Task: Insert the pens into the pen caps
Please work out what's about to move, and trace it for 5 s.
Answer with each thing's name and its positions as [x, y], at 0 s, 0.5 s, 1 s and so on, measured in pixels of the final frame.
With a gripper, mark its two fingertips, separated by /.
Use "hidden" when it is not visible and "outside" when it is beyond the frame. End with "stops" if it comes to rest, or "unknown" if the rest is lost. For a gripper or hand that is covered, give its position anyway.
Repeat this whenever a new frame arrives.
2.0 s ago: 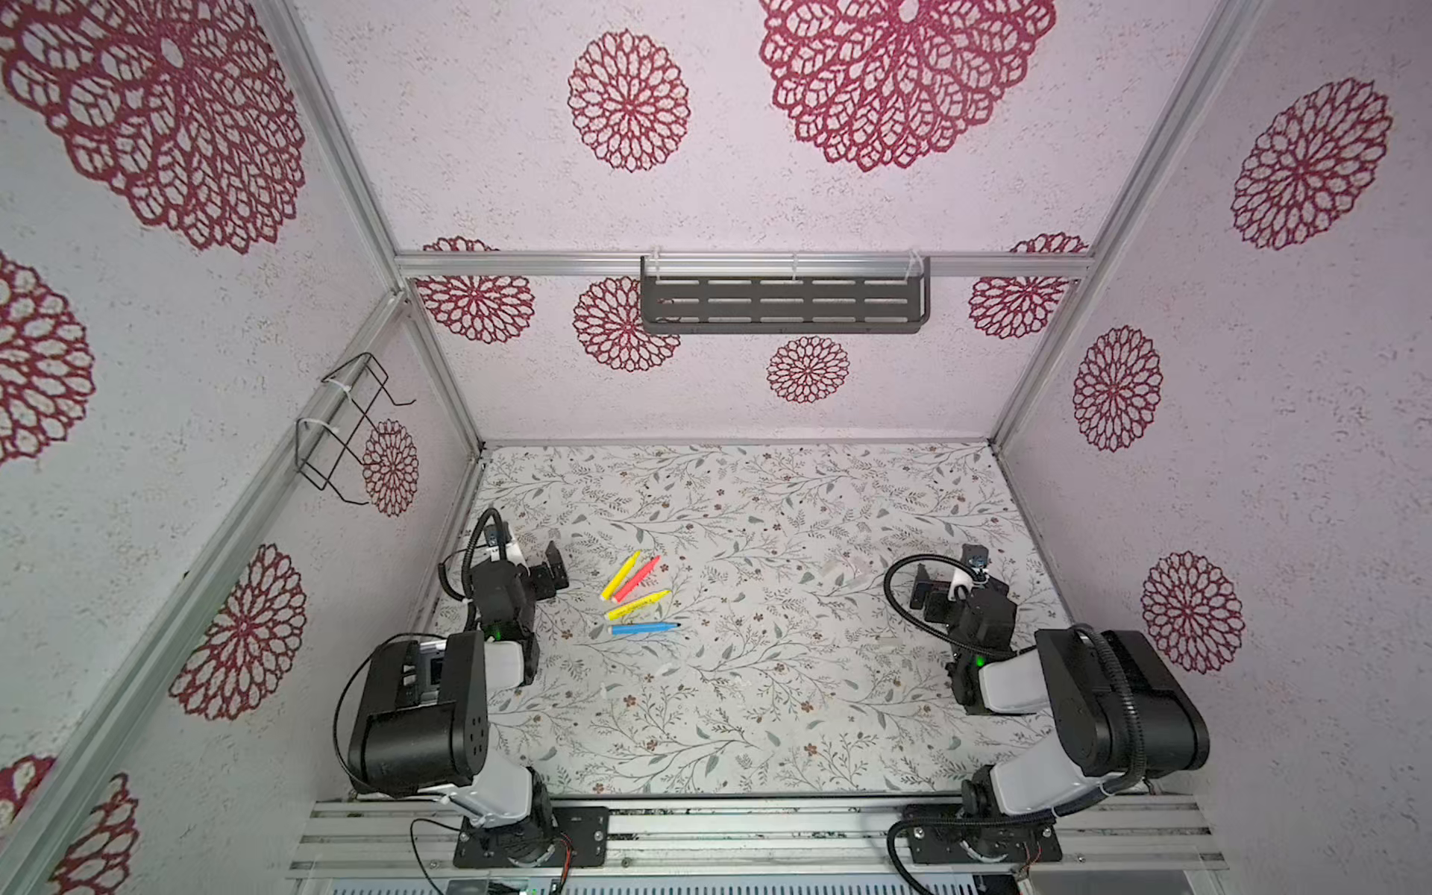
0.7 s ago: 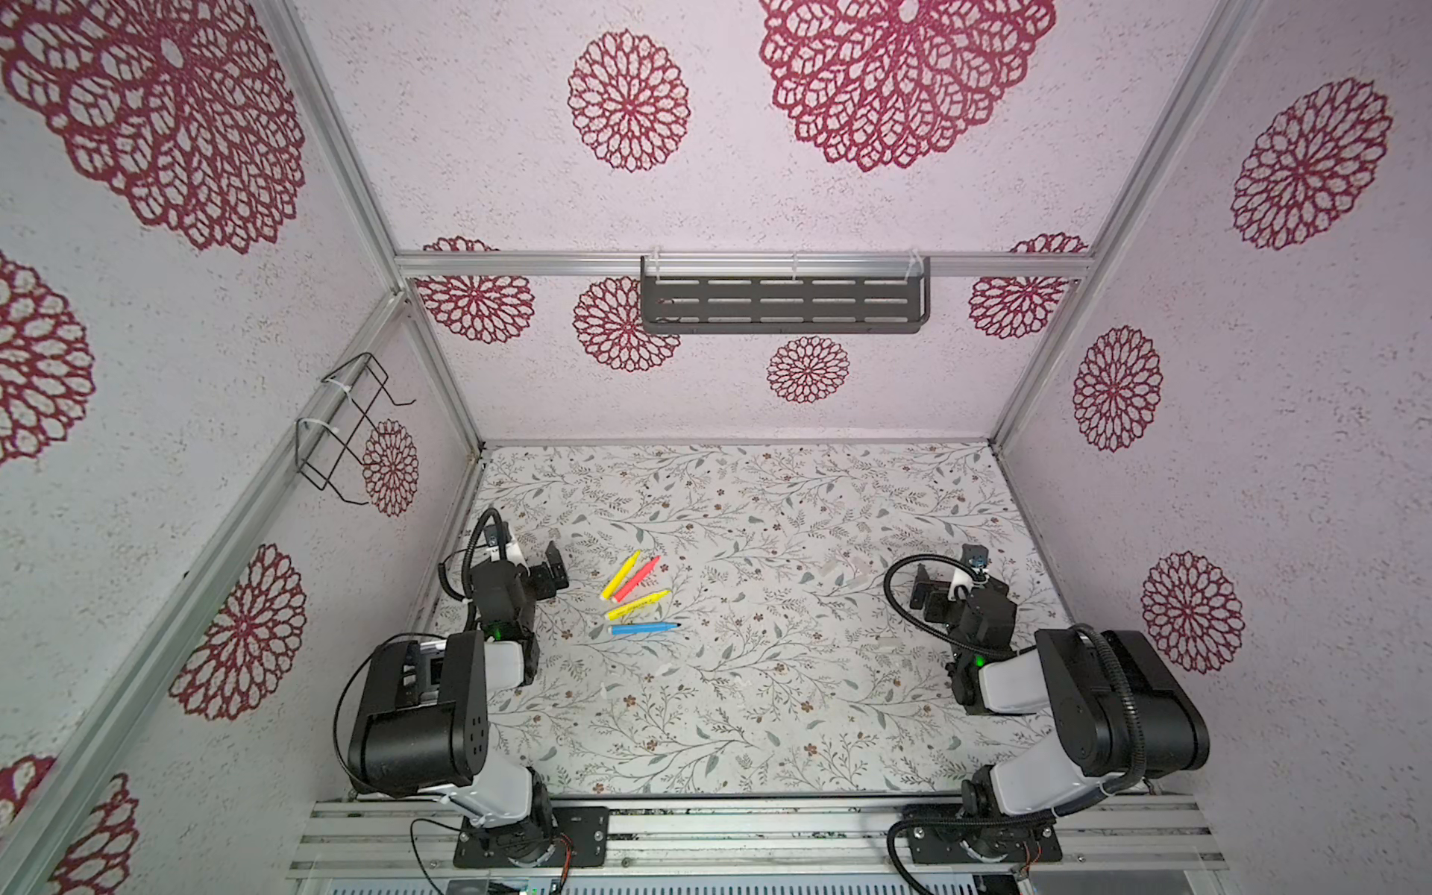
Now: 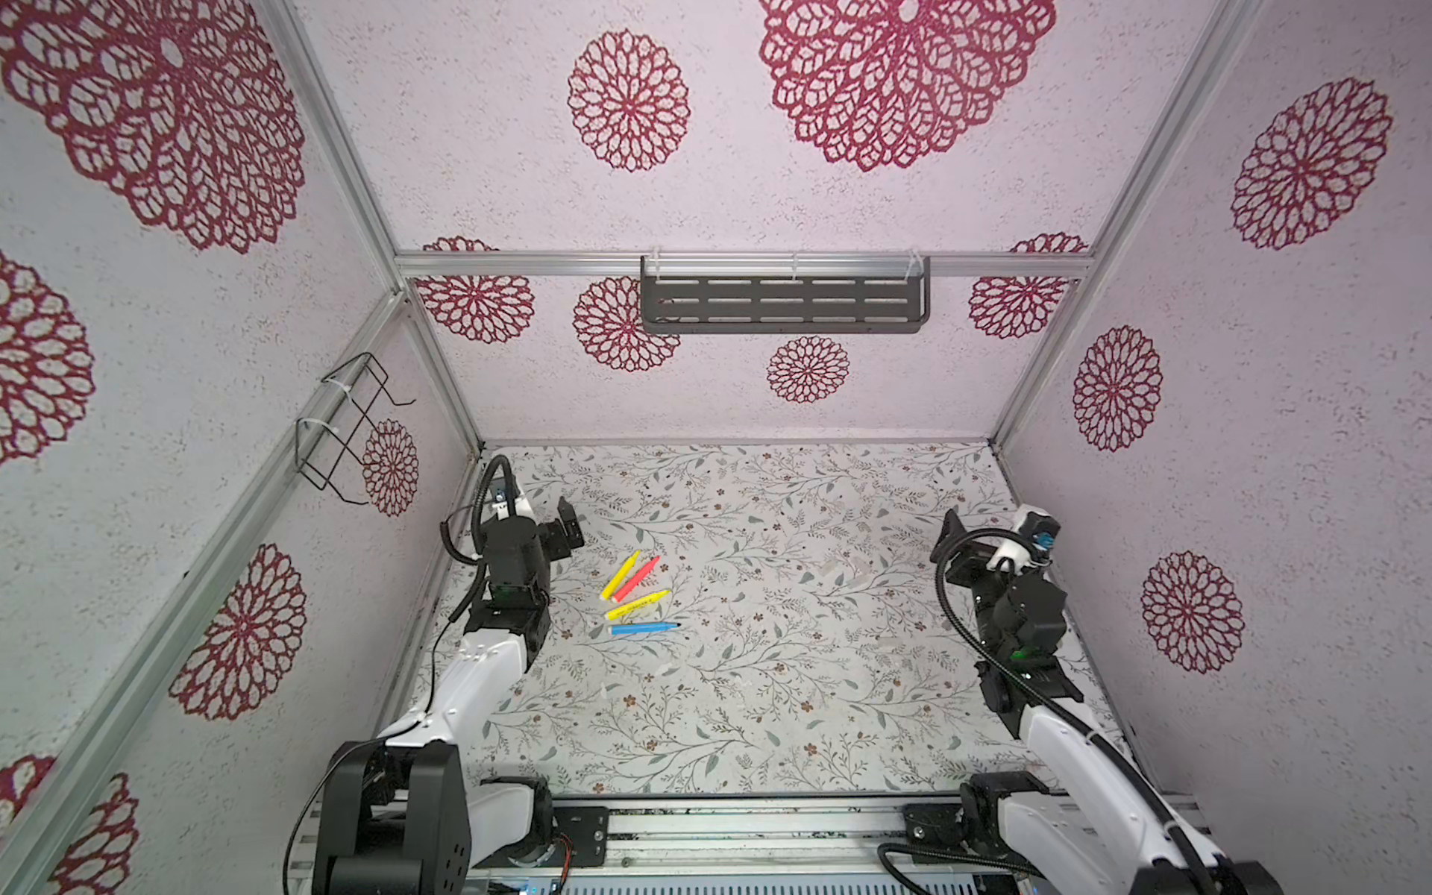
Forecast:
yellow highlighter pen: [620, 575] [620, 575] [620, 575] [620, 575] [620, 575] [618, 575] [617, 575] [615, 575] [636, 557] [669, 539] [714, 544]
robot's left gripper: [502, 518]/[562, 503] [569, 552]/[614, 540] [593, 566]/[626, 558] [599, 574]/[628, 569] [600, 575]/[626, 571] [602, 580]/[625, 578] [606, 581]/[617, 581] [607, 580]/[615, 579] [609, 558]/[617, 558] [664, 552]/[672, 553] [710, 554]/[718, 557]
robot's right gripper: [949, 514]/[1009, 530] [897, 526]/[941, 539] [868, 535]/[917, 544] [866, 537]/[914, 546] [867, 541]/[915, 549] [868, 540]/[916, 548] [869, 541]/[916, 550] [869, 540]/[915, 549] [843, 547]/[879, 546] [798, 567]/[825, 558] [765, 572]/[789, 558]

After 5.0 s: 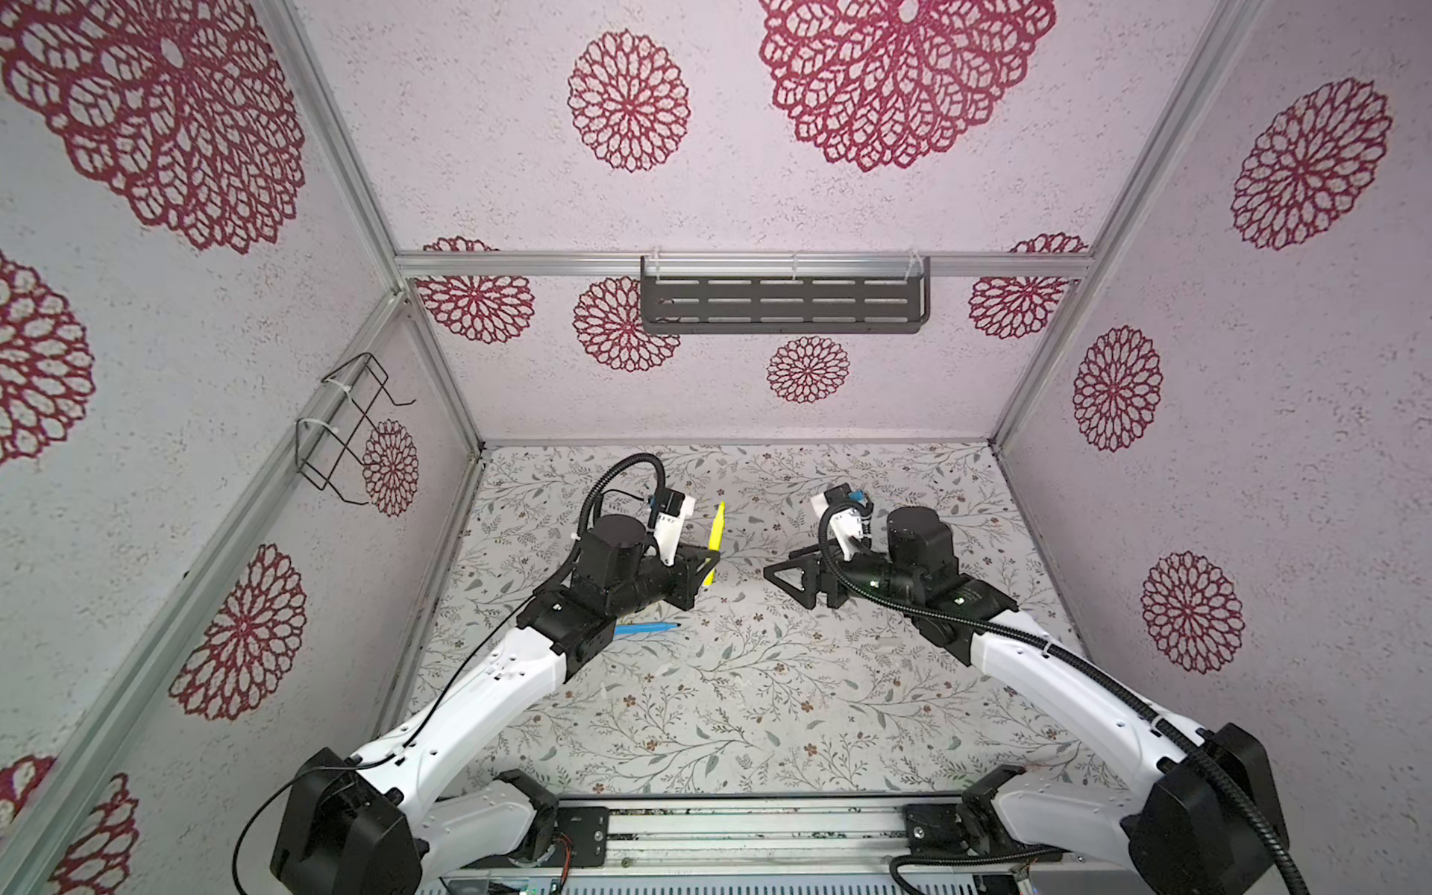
yellow highlighter pen: [714, 544] [732, 550] [750, 557] [752, 557] [751, 555] [750, 557] [746, 556] [731, 553] [716, 550] [706, 553] [702, 565]
robot's left gripper: [710, 554]/[717, 557] [736, 563]/[744, 567] [744, 567]/[751, 571] [747, 566]/[755, 570] [739, 562]/[766, 578] [745, 572]/[767, 585] [748, 575]/[765, 586] [748, 576]/[756, 580] [724, 569]/[732, 573] [710, 579]/[718, 582] [707, 598]/[715, 602]
robot's right gripper: [765, 572]/[789, 558] [747, 561]/[765, 547] [741, 550]/[755, 539] [742, 545]/[748, 541] [742, 544]/[747, 540] [741, 551]/[745, 548] [741, 547]/[746, 544] [741, 544]/[745, 540] [762, 539]/[796, 522] [887, 519]/[936, 542] [888, 546]/[937, 579]

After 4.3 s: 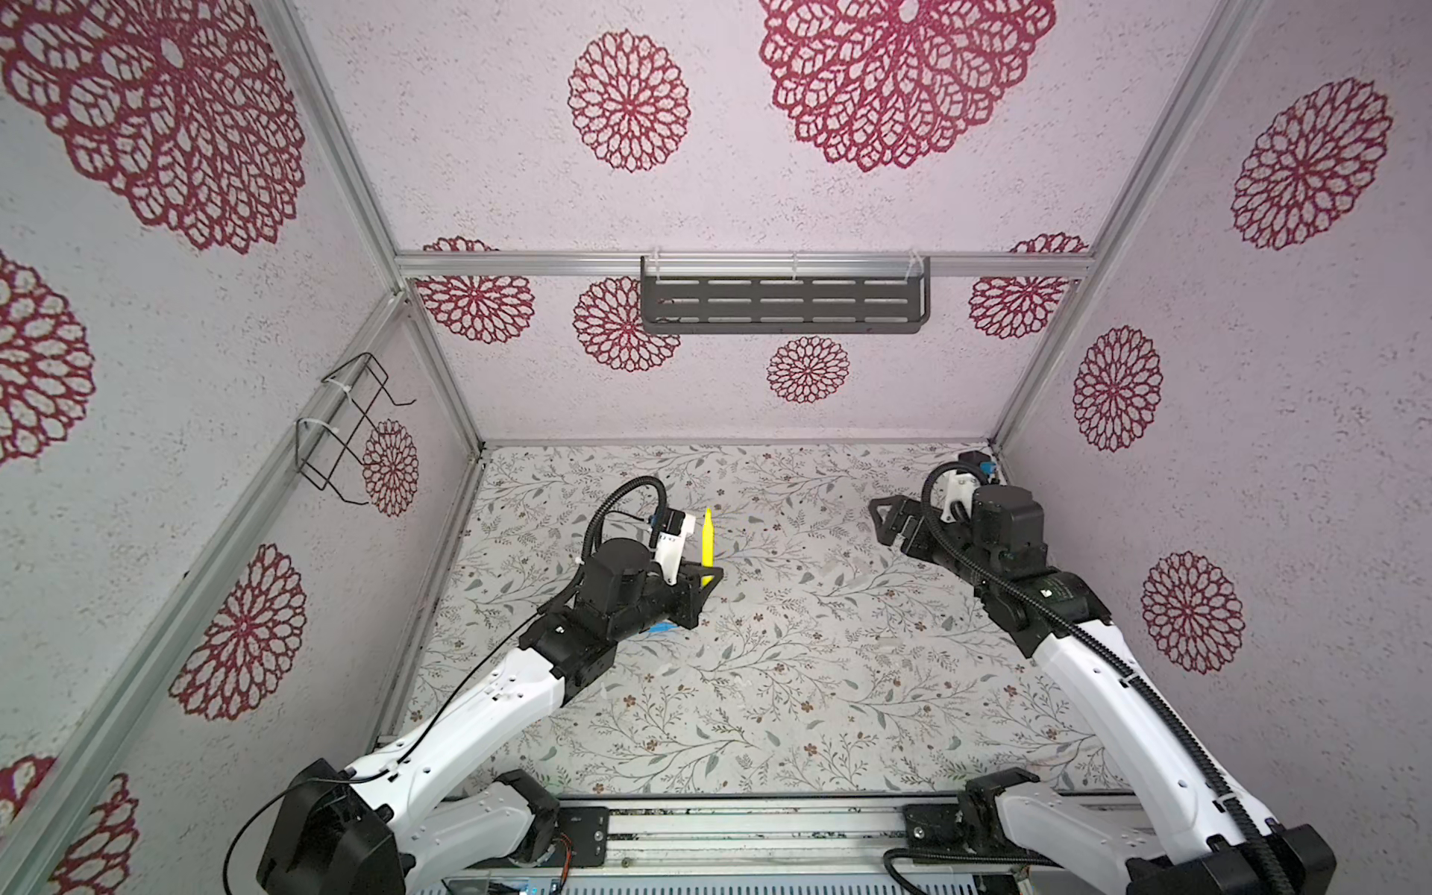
yellow highlighter pen: [707, 548] [703, 560] [700, 572] [696, 584] [696, 582] [694, 581] [692, 580] [690, 579] [687, 578] [688, 578] [706, 582]
clear pen cap: [888, 633] [888, 633] [888, 633] [888, 633] [888, 633] [888, 633] [888, 633] [889, 634] [890, 635] [886, 624] [862, 567]
robot's left gripper: [712, 570]/[720, 573] [711, 594]/[719, 597] [704, 606]/[712, 609] [701, 607]/[709, 610] [701, 604]/[709, 607] [699, 601]/[707, 604] [697, 600]/[705, 603] [694, 600]/[702, 603] [692, 601]/[700, 604] [690, 599]/[698, 603] [704, 608]/[711, 611]
robot's right gripper: [868, 504]/[916, 520] [884, 540]/[933, 570] [885, 562]/[927, 601] [900, 605]/[926, 647] [888, 620]/[909, 657] [882, 630]/[898, 658] [882, 633]/[895, 658] [887, 639]/[896, 657] [887, 639]/[896, 656] [889, 636]/[892, 643] [868, 575]/[873, 580]

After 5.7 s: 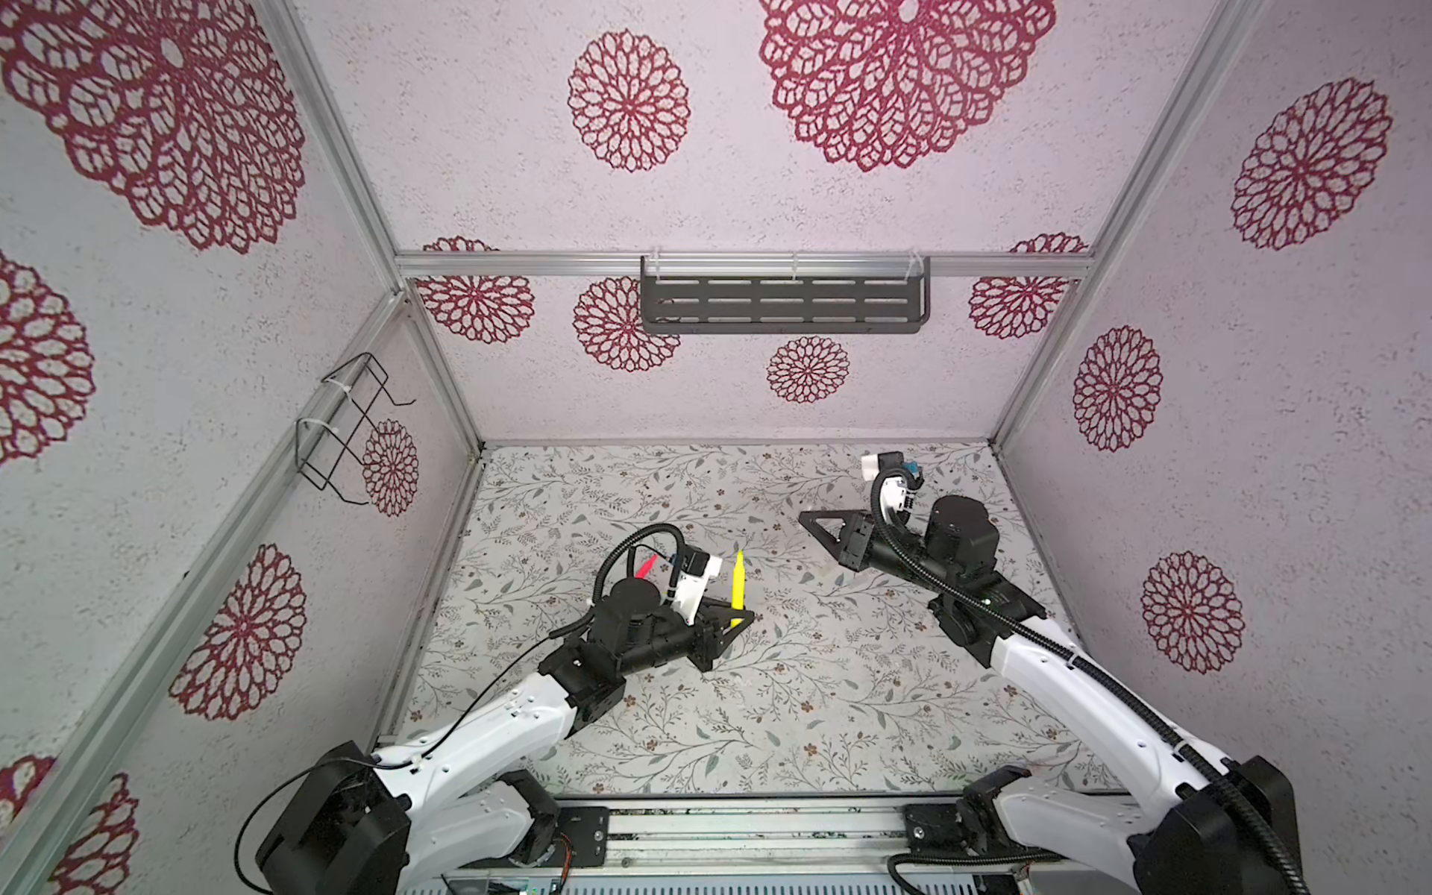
clear pen cap: [801, 521] [784, 529] [776, 535] [773, 544] [770, 555] [763, 555] stops
robot's right gripper: [803, 516]/[807, 516] [785, 522]/[787, 519] [778, 531]/[780, 528] [772, 541]/[774, 538] [767, 551]/[769, 548] [758, 558]/[761, 554] [763, 570]/[790, 531] [771, 514]/[814, 489] [748, 517]/[775, 501] [742, 525]/[759, 513] [741, 530]/[747, 525]

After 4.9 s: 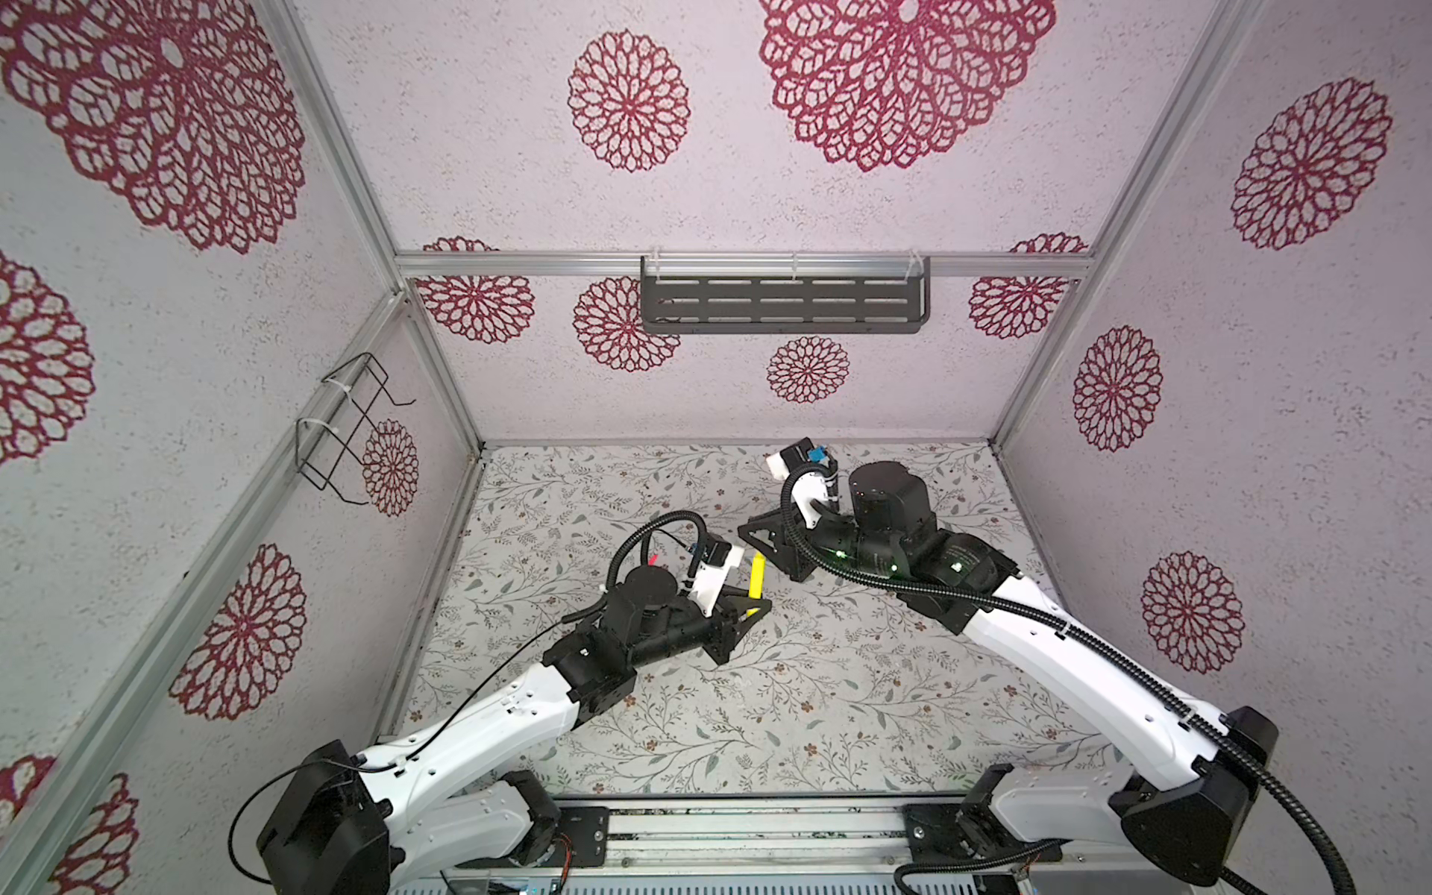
yellow highlighter pen: [756, 582] [756, 586] [756, 596] [753, 597] [748, 598] [742, 603] [735, 608] [734, 609] [729, 599] [708, 560] [711, 563]
clear pen cap: [759, 546] [759, 550] [760, 560] [758, 563] [755, 563] [747, 567] [740, 572] [739, 573] [733, 565] [705, 524] [707, 526]
robot's left gripper: [763, 600]/[770, 606] [762, 604]/[769, 610] [759, 613]/[766, 619] [755, 614]/[762, 620] [751, 614]/[758, 620] [743, 617]/[750, 623] [736, 622]/[743, 628] [734, 623]/[741, 629] [738, 621]/[744, 627] [716, 580]/[723, 586] [724, 584]/[732, 590]
robot's right gripper: [739, 532]/[749, 525] [741, 536]/[747, 531] [744, 549]/[750, 544] [742, 552]/[748, 547] [738, 555]/[745, 550] [728, 558]/[735, 554] [722, 565]/[729, 560] [724, 566]/[731, 562] [725, 569]/[736, 562] [769, 600]/[810, 553] [745, 571]/[774, 537]

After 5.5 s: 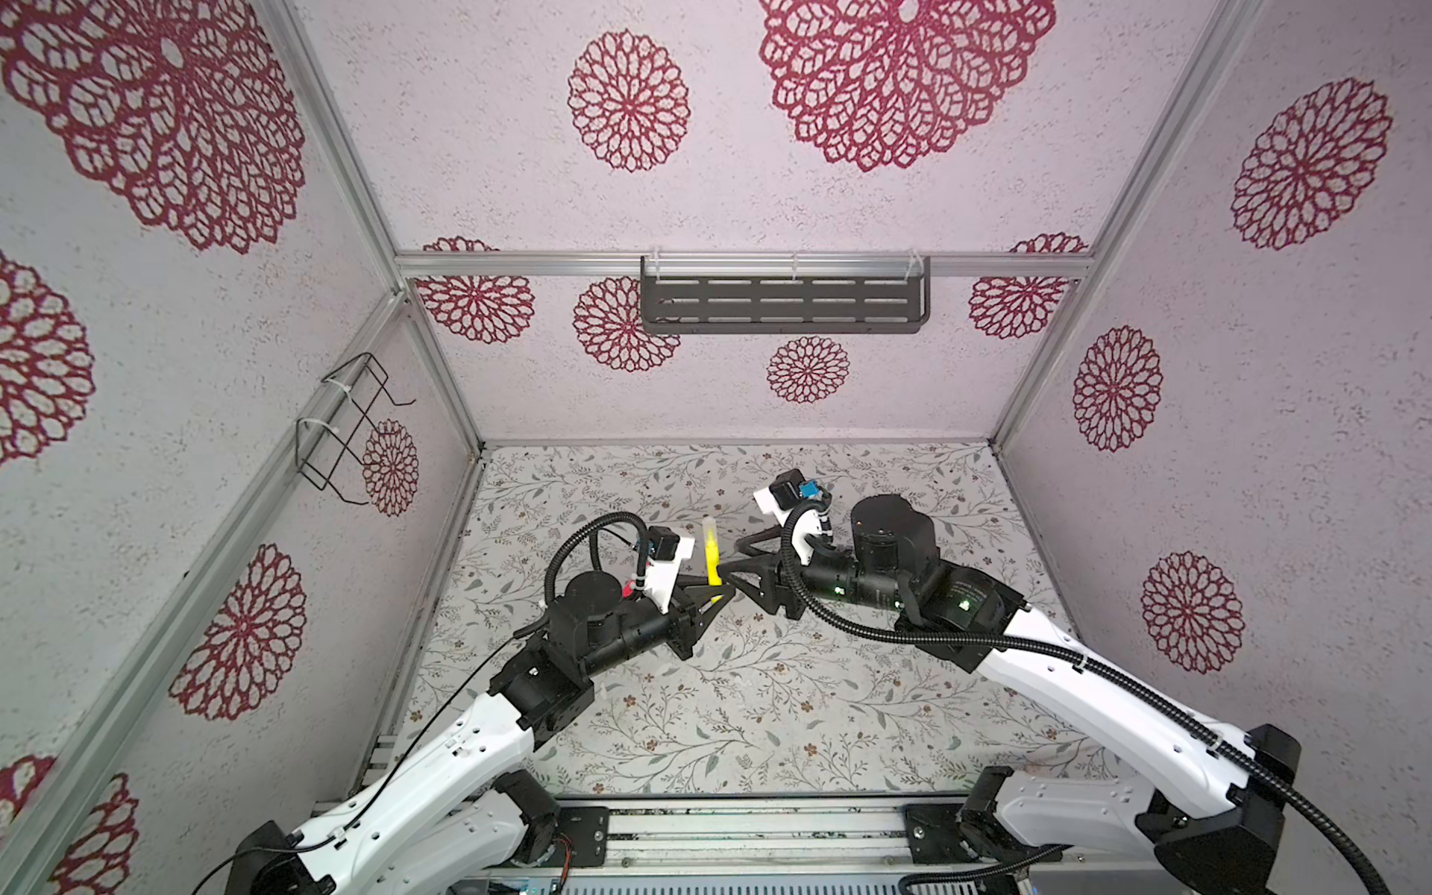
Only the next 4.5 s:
yellow highlighter pen: [714, 566] [722, 560] [731, 553] [800, 527] [889, 535] [924, 557] [929, 575] stops
clear pen cap: [709, 528] [719, 522] [728, 515] [790, 488] hidden hidden hidden hidden [915, 559] [920, 556]
robot's left gripper: [727, 585]/[734, 591] [730, 585]/[737, 591] [723, 579]/[743, 596] [692, 573]/[723, 592] [676, 584]/[710, 599] [672, 584]/[706, 598] [664, 593]/[698, 606] [663, 593]/[697, 606] [658, 591]/[695, 605] [643, 602]/[682, 611]
robot's right gripper: [720, 568]/[739, 544] [705, 567]/[717, 551] [708, 558]/[713, 552] [793, 509]/[800, 507] [888, 516]/[897, 516] [922, 540]/[931, 540] [929, 562]/[937, 562] [925, 567]/[933, 566] [914, 568]/[941, 565] [909, 519]/[947, 518]

